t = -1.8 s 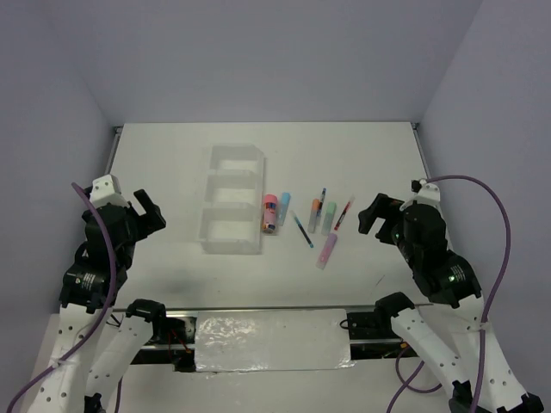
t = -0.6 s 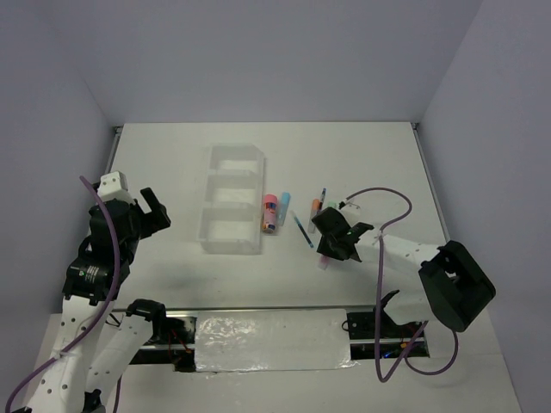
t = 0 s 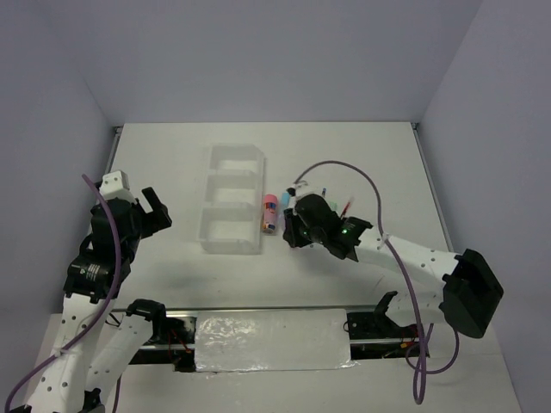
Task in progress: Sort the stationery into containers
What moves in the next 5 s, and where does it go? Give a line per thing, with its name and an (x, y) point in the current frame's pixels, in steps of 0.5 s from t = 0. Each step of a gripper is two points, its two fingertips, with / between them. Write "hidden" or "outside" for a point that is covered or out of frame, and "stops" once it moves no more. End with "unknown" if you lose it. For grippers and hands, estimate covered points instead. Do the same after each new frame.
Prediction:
green highlighter: (328, 219) (328, 219) (328, 219) (328, 219) (327, 219) (325, 219) (301, 211) (269, 222) (236, 232) (223, 236) (223, 236)
robot's right gripper: (285, 236)/(291, 234) (231, 217)/(234, 211) (234, 226)/(248, 203) (333, 191)/(345, 194) (328, 207)/(342, 210) (330, 212)/(334, 213) (263, 186)/(268, 182) (216, 213)/(218, 206) (238, 203)/(259, 184) (303, 192)/(320, 194) (308, 208)/(322, 210)

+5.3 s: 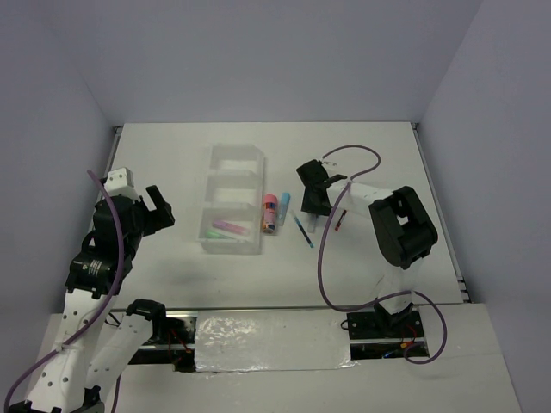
orange highlighter: (313, 215) (313, 215) (311, 215) (304, 211) (300, 207) hidden (228, 233) stops
blue highlighter: (283, 209) (283, 209) (283, 209) (283, 209) (283, 209) (283, 209) (283, 209) (283, 209) (284, 209) (271, 206) (227, 204)
robot's right gripper: (309, 210)/(320, 212) (308, 206)/(321, 209) (306, 208)/(316, 210) (306, 209)/(313, 210) (238, 204)/(243, 199) (215, 218)/(226, 199) (276, 174)/(295, 175) (282, 196)/(296, 198) (283, 198)/(292, 200) (284, 180)/(290, 181) (209, 203)/(212, 197)

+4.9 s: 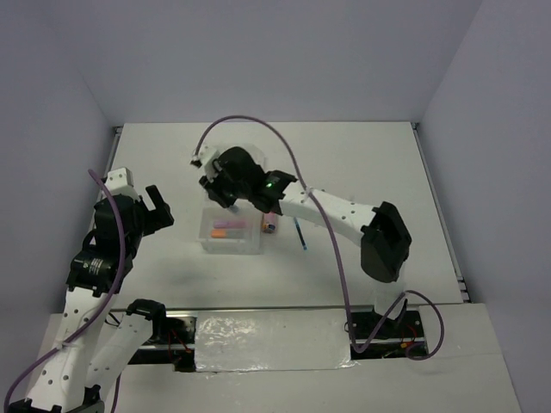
blue highlighter: (226, 201) (230, 211) (229, 215) (226, 227) stops
pink-capped crayon tube: (269, 213) (269, 213) (269, 213) (269, 213) (269, 213) (270, 214) (274, 217) (274, 217) (273, 205) (248, 145) (240, 154)
robot's right gripper: (212, 194)/(216, 189) (211, 208)/(214, 202) (209, 210)/(211, 204) (205, 218)/(214, 196) (257, 176)/(278, 173) (266, 200)/(284, 200) (268, 212)/(282, 212) (268, 212)/(280, 212) (269, 209)/(281, 206) (236, 139)/(243, 128) (232, 154)/(236, 142)

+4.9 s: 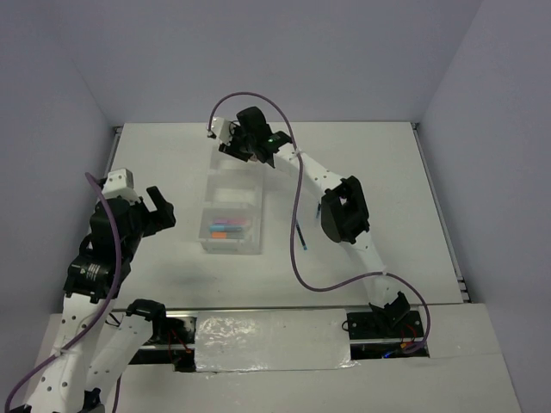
teal pen: (299, 231) (299, 231) (299, 231) (299, 231) (297, 228) (289, 218) (226, 175) (226, 174) (231, 186) (234, 192) (235, 193)
robot's left gripper: (140, 213)/(171, 205) (147, 212)/(178, 206) (200, 205)/(230, 201) (290, 223)/(313, 222) (291, 223)/(298, 222) (290, 205)/(290, 205) (219, 165)/(219, 165) (216, 166)/(219, 164) (215, 176)/(221, 169) (212, 182)/(227, 163) (203, 169)/(226, 153)
robot's right gripper: (233, 152)/(237, 140) (224, 150)/(235, 127) (308, 170)/(339, 170) (357, 204)/(388, 212) (342, 213)/(373, 216) (331, 209)/(362, 211) (318, 211)/(347, 211) (311, 208)/(339, 207) (307, 200)/(335, 199) (312, 200)/(327, 200) (316, 206)/(316, 206)

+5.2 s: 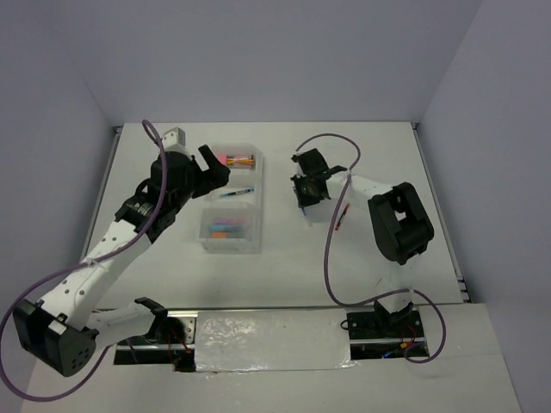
dark blue pen: (302, 206) (232, 171) (235, 192) (238, 198) stops
red pen: (343, 213) (343, 213) hidden (343, 213) (342, 213) (279, 197) (247, 192) (235, 194) stops
robot's left gripper: (201, 179)/(227, 169) (166, 205)/(197, 197) (152, 208)/(184, 200) (155, 211)/(187, 204) (157, 212)/(189, 207) (156, 212)/(187, 207) (152, 211)/(183, 204) (149, 210)/(180, 202) (123, 216)/(156, 203) (116, 218)/(149, 204) (113, 219)/(146, 204)
robot's right gripper: (301, 205)/(301, 205) (234, 172)/(234, 172) (232, 182)/(251, 163) (335, 201)/(360, 211) (336, 212)/(348, 217) (295, 199)/(295, 199) (237, 182)/(237, 182) (229, 194)/(241, 171) (323, 175)/(358, 170) (378, 204)/(413, 209) (375, 208)/(410, 214)

